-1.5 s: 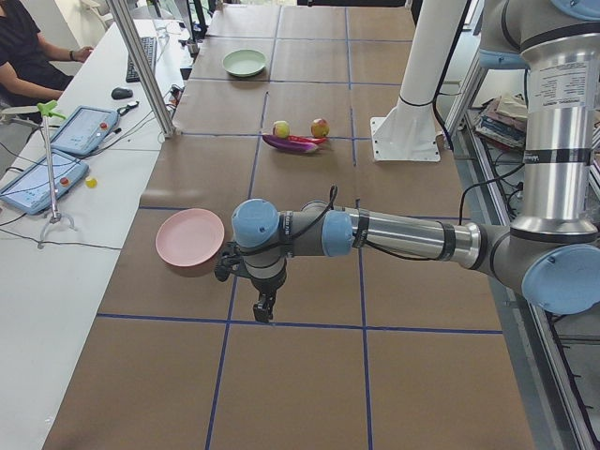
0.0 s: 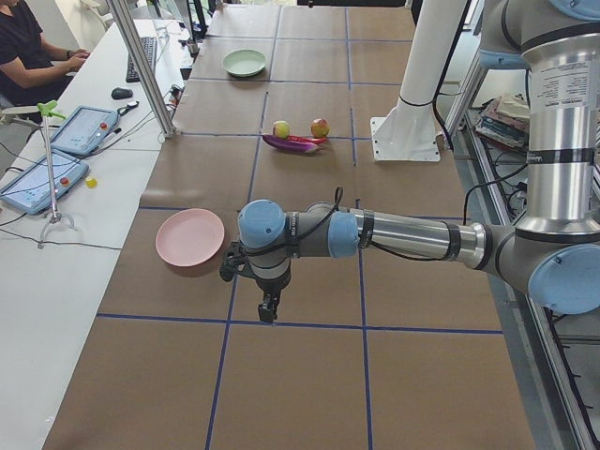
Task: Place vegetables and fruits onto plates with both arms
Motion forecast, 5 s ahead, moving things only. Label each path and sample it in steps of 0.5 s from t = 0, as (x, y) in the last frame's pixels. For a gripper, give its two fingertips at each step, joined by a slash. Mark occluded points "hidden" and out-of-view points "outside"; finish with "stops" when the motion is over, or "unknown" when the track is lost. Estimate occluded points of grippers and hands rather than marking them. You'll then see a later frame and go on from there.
red-yellow pomegranate: (320, 128) (320, 128) (320, 128) (320, 128) (320, 128) (320, 128) (320, 128) (320, 128) (320, 128) (312, 114) (304, 99)
robot's left gripper: (273, 317)/(283, 284) (276, 321)/(286, 288) (276, 318)/(286, 285) (276, 317)/(286, 284) (275, 315)/(286, 283) (276, 317)/(286, 284) (277, 317)/(287, 284) (284, 319)/(294, 286) stops
robot's right gripper: (310, 10)/(309, 3) (310, 10)/(309, 3) (308, 17)/(307, 10) (304, 38)/(305, 33) (299, 67)/(303, 63) (310, 97)/(320, 91) (309, 116)/(323, 109) (309, 125)/(324, 117) (312, 130)/(327, 122) (313, 133)/(327, 125) (312, 123)/(323, 117)

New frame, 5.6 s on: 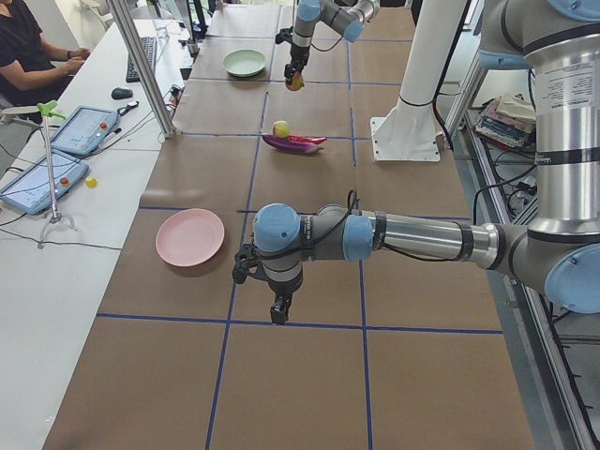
red-yellow pomegranate: (294, 82) (268, 63) (258, 56) stops
purple eggplant: (291, 144) (291, 144) (291, 144) (291, 144) (291, 144) (291, 144) (291, 144) (291, 144) (291, 144) (265, 154) (237, 164)
robot's left gripper: (284, 318)/(294, 285) (281, 314)/(292, 281) (277, 308)/(289, 276) (270, 280)/(280, 249) (257, 223)/(266, 196) (269, 174)/(273, 151) (284, 156)/(289, 137) (288, 158)/(292, 141) (291, 157)/(294, 141) (288, 153)/(289, 146) (256, 156)/(256, 149)
robot's right gripper: (287, 84)/(295, 77) (262, 63)/(268, 54) (249, 60)/(253, 50) (250, 60)/(254, 49) (261, 56)/(264, 48) (268, 51)/(272, 46) (274, 52)/(277, 48) (283, 65)/(288, 61) (286, 70)/(290, 65) stops

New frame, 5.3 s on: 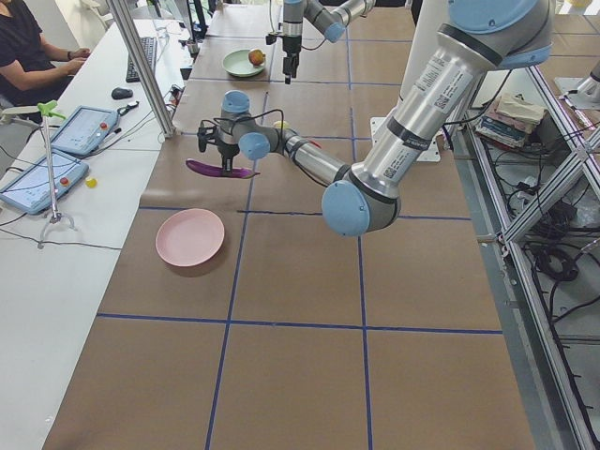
yellow-green peach: (280, 129) (280, 129) (280, 129) (281, 130) (282, 131) (277, 121) (266, 102) (255, 84) (238, 64) (234, 58) (232, 57)
purple eggplant: (220, 171) (200, 209) (181, 246) stops
robot's left gripper: (225, 178)/(225, 171) (188, 232)/(189, 225) (181, 245)/(184, 232) (182, 233)/(186, 214) (187, 226)/(191, 206) (190, 225)/(194, 205) (197, 217)/(200, 196) (233, 180)/(234, 160) (260, 153)/(260, 133) (282, 147)/(284, 129) (295, 147)/(296, 131)
robot's right gripper: (287, 86)/(293, 80) (281, 110)/(289, 102) (277, 124)/(286, 115) (281, 133)/(289, 121) (278, 137)/(287, 124) (276, 138)/(284, 126) (274, 129)/(281, 119) (251, 91)/(257, 82) (232, 71)/(238, 61) (228, 62)/(234, 51) (229, 61)/(234, 48)

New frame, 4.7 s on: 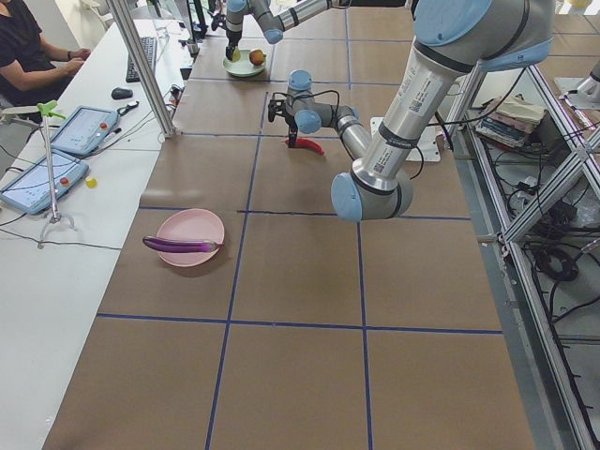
red chili pepper: (305, 143) (305, 143) (293, 144) (275, 144) (249, 160) (212, 204) (205, 219) (200, 233) stops
robot's left gripper: (290, 148)/(292, 130) (296, 148)/(298, 133) (295, 147)/(296, 138) (283, 140)/(284, 135) (234, 162)/(234, 157) (198, 209)/(198, 204) (186, 231)/(186, 224) (182, 231)/(186, 210) (204, 237)/(216, 215) (231, 272)/(247, 246) (268, 308)/(277, 275)
robot's right gripper: (229, 61)/(235, 50) (228, 60)/(233, 47) (229, 61)/(234, 48) (229, 60)/(234, 48) (241, 57)/(246, 48) (257, 52)/(261, 45) (263, 49)/(266, 42) (264, 39)/(268, 33) (271, 25)/(273, 19) (282, 10)/(282, 3) (301, 4)/outside

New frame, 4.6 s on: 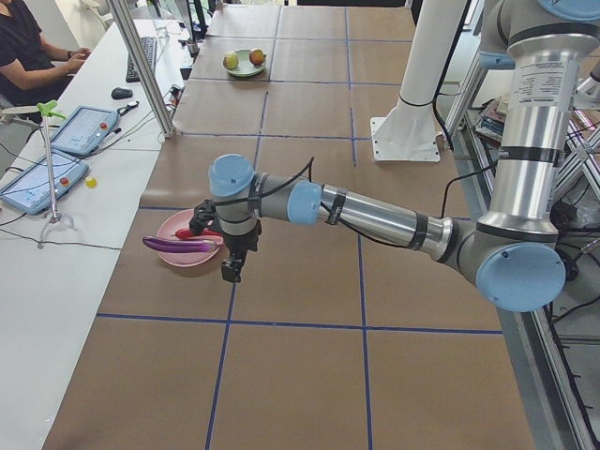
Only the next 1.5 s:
robot's left gripper: (238, 282)/(254, 253) (273, 310)/(281, 277) (279, 312)/(287, 279) (296, 315)/(304, 282)
robot's right gripper: (286, 8)/(286, 0) (302, 4)/outside (304, 8)/(301, 1) (304, 9)/(301, 2)

